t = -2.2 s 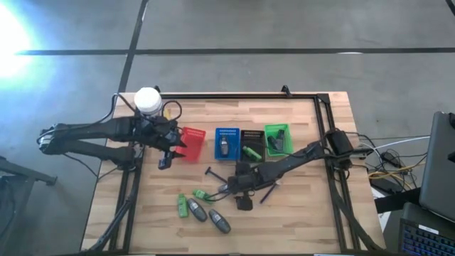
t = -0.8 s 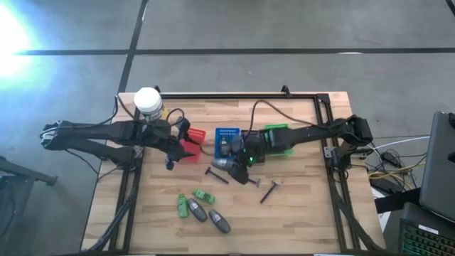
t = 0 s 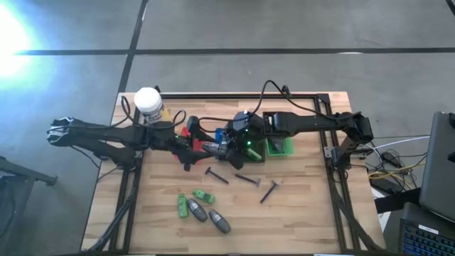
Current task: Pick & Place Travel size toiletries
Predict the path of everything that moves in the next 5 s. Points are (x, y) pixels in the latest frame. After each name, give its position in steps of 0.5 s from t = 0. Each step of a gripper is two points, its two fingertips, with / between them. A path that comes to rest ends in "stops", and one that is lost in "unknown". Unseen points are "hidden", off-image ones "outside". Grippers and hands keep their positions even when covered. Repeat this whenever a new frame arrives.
gray roll-on deodorant: (214, 149) (213, 151) (213, 151) (214, 152) (216, 151) (217, 148) (218, 144) (221, 141) (224, 137) (227, 134) (229, 136)
robot's left gripper: (216, 140)/(214, 154) (217, 146)/(214, 158) (220, 148)/(217, 159) (221, 147)/(218, 159) (220, 148)/(218, 157) (220, 146)/(218, 154) (219, 140)/(218, 148) (218, 133)/(217, 140) (222, 135)/(221, 141) (220, 128)/(220, 133) (221, 130)/(220, 136)
robot's right gripper: (220, 159)/(222, 152) (220, 160)/(221, 154) (221, 161)/(222, 155) (221, 164)/(223, 158) (222, 164)/(223, 158) (221, 160)/(224, 152) (220, 156)/(223, 148) (223, 146)/(229, 136) (224, 145)/(230, 135) (233, 133)/(240, 125) (241, 129)/(251, 120)

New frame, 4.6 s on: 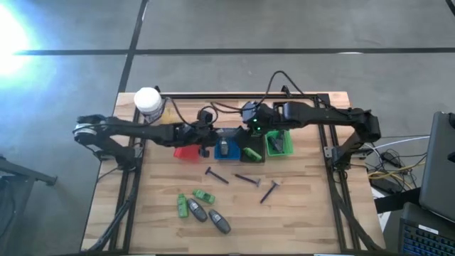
gray roll-on deodorant: (227, 133) (229, 136) (231, 140) stops
gray roll-on deodorant: (197, 210) (197, 210) (197, 210) (197, 210) (197, 210) (197, 210) (197, 210) (197, 209) (201, 192) (212, 162) (220, 151)
robot's left gripper: (219, 129)/(219, 134) (222, 129)/(221, 135) (220, 131)/(219, 139) (196, 145)/(193, 153) (183, 169)/(178, 178) (184, 197)/(176, 206) (198, 205)/(189, 215) (204, 207)/(195, 217) (201, 200)/(195, 209) (214, 142)/(219, 147) (220, 140)/(226, 139)
robot's right gripper: (235, 132)/(243, 124) (241, 130)/(251, 121) (241, 137)/(252, 126) (236, 165)/(244, 154) (237, 203)/(248, 194) (234, 223)/(246, 212) (236, 230)/(247, 217) (238, 228)/(249, 214) (242, 221)/(253, 207) (246, 192)/(262, 183) (249, 177)/(266, 171)

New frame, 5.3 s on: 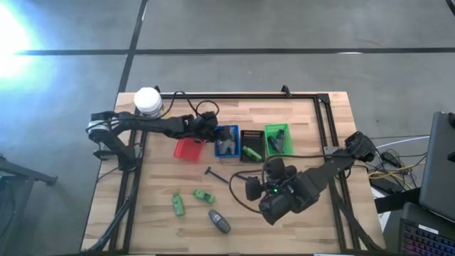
gray roll-on deodorant: (220, 221) (220, 221) (220, 222) (220, 223) (220, 224) (221, 197) (223, 169) (224, 142) stops
robot's left gripper: (223, 136)/(231, 135) (226, 149)/(231, 155) (215, 200)/(205, 210) (223, 214)/(213, 226) (226, 221)/(217, 231) (222, 188)/(223, 199) (217, 143)/(225, 143) (219, 142)/(230, 141) (221, 148)/(228, 155) (186, 188)/(181, 202) (205, 198)/(194, 206)
robot's right gripper: (250, 177)/(266, 171) (252, 181)/(268, 175) (254, 187)/(270, 178) (255, 190)/(270, 181) (258, 195)/(273, 184) (267, 188)/(283, 179) (267, 180)/(282, 171) (266, 180)/(282, 171) stops

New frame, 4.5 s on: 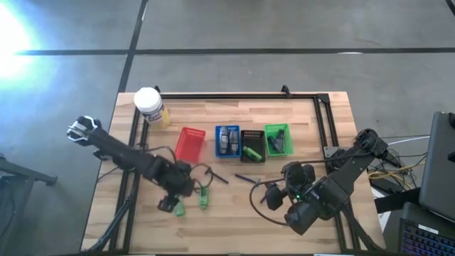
small green bottle: (204, 197) hidden hidden hidden (203, 193) (205, 195) (206, 194) (210, 190) (219, 182) (225, 176) (225, 176)
robot's left gripper: (186, 188)/(181, 202) (205, 198)/(194, 206) (209, 201)/(197, 206) (213, 193)/(202, 199) (212, 184)/(201, 190) (208, 186)/(198, 192) (205, 187)/(199, 192) (208, 183)/(204, 190) (222, 172)/(219, 179) (227, 167)/(225, 175) (229, 168)/(226, 176)
robot's right gripper: (265, 182)/(281, 172) (266, 184)/(281, 174) (265, 187)/(280, 178) (264, 187)/(280, 179) (265, 188)/(280, 179) (265, 187)/(281, 178) (265, 186)/(280, 177) (261, 199)/(276, 191) (243, 185)/(258, 182) (227, 179)/(241, 175) (227, 178)/(241, 176)

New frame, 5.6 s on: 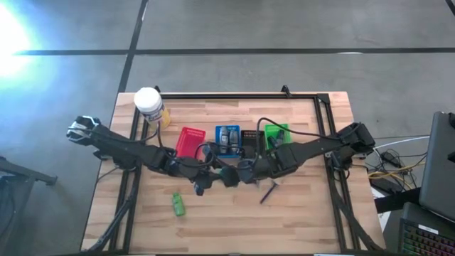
small green bottle: (225, 176) (225, 175) (230, 172) (247, 166) hidden hidden hidden (254, 145) stops
small green bottle: (178, 205) (178, 205) (178, 205) (178, 205) (178, 205) (178, 205) (178, 205) (178, 205) (178, 205) (180, 204) (193, 200)
robot's left gripper: (228, 167)/(225, 175) (228, 167)/(225, 175) (223, 157)/(222, 167) (203, 150)/(204, 160) (186, 160)/(187, 171) (179, 176)/(179, 186) (182, 200)/(175, 208) (183, 199)/(172, 208) (181, 203)/(172, 210) (180, 202)/(175, 208) (194, 193)/(190, 200)
robot's right gripper: (225, 178)/(234, 177) (226, 179)/(233, 178) (231, 178)/(234, 177) (252, 168)/(255, 167) (252, 150)/(256, 149) (250, 147)/(258, 145) (243, 168)/(254, 161) (245, 181)/(259, 173) (246, 186)/(260, 178) (238, 197)/(251, 189) (225, 205)/(236, 199)

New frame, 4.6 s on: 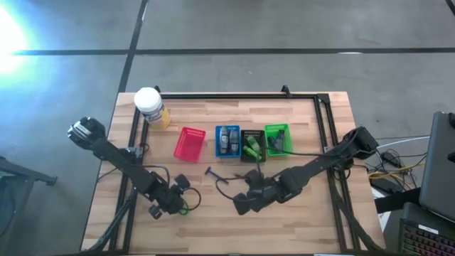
small green bottle: (181, 204) (196, 198) (204, 195) (211, 191) (216, 187) (216, 184) (217, 183) (236, 175) (248, 164) (250, 155) (251, 146)
robot's left gripper: (182, 201)/(177, 207) (197, 193)/(194, 200) (213, 181)/(210, 187) (219, 184)/(216, 191) (221, 181)/(218, 188) (223, 180)/(219, 187) (222, 178)/(218, 186) (209, 163)/(208, 174) (196, 164)/(196, 176) (191, 166)/(190, 178) (197, 170)/(194, 181)
robot's right gripper: (235, 201)/(247, 193) (223, 204)/(234, 199) (217, 200)/(228, 196) (216, 196)/(228, 193) (217, 195)/(227, 192) (219, 192)/(227, 190) (221, 191)/(225, 190) (233, 190)/(236, 189) (255, 157)/(258, 157) (253, 148)/(259, 148) (247, 168)/(258, 164)

